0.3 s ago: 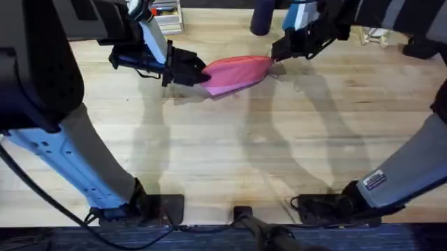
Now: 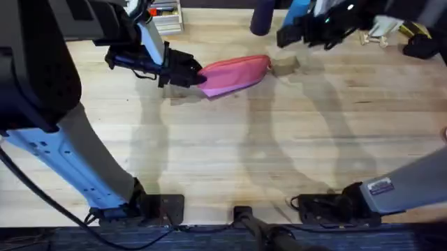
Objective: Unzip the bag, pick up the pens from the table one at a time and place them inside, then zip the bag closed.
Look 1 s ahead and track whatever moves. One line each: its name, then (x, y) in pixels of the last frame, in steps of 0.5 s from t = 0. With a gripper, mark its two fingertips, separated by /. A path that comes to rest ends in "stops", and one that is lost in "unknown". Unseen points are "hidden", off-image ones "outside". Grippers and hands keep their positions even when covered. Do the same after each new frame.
robot's left gripper: (207, 76)/(207, 76) (207, 64)/(208, 88) (200, 70)/(201, 94)
robot's right gripper: (282, 43)/(308, 42) (287, 19)/(321, 15) (282, 31)/(316, 26)

